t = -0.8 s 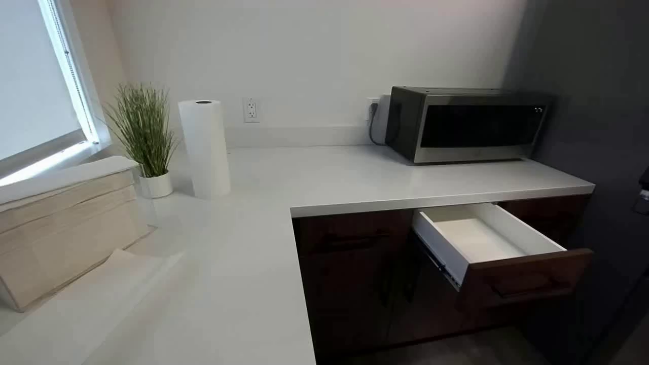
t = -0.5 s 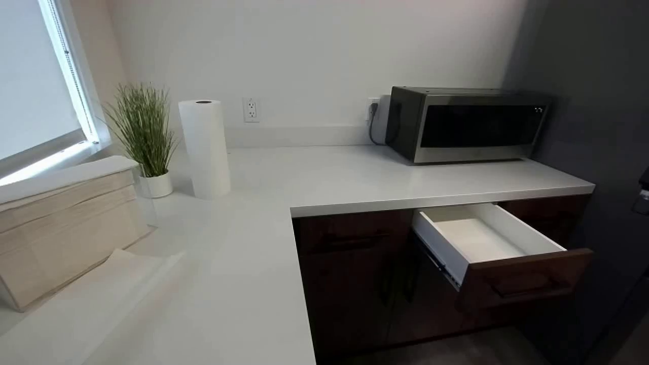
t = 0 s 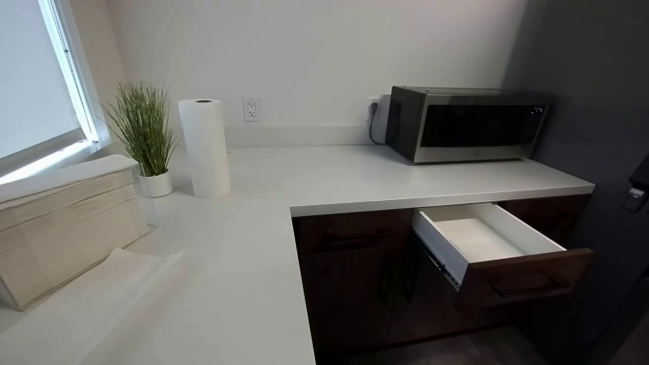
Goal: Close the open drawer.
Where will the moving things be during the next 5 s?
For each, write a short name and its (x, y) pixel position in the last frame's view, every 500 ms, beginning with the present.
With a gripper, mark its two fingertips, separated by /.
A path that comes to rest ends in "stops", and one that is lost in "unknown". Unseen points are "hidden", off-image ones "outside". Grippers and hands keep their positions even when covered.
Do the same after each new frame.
dark wood drawer with white interior: (501, 253) (501, 253) (501, 253) (501, 253) (497, 250) (486, 243) (478, 237) (474, 234) (464, 228) (458, 225) (455, 223)
gripper: outside/(631, 212) (608, 235)/(584, 233) (562, 256)/(554, 257) (533, 265)/(533, 265) (525, 266)/(525, 266) (505, 250)/(505, 250) (495, 241)/(495, 241) (490, 238)/(490, 238) (475, 227)/(475, 227) (465, 219)/(465, 219) (462, 215)/(462, 215)

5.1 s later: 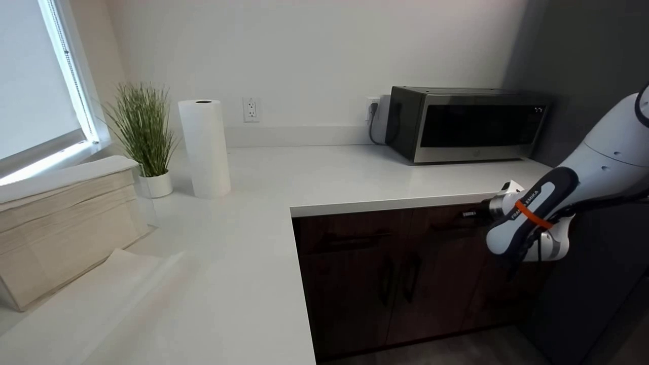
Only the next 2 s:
gripper: (462, 215)/(462, 215) (462, 211)/(461, 211) (472, 205)/(460, 207) (472, 229)/(454, 236) (474, 271)/(458, 279)

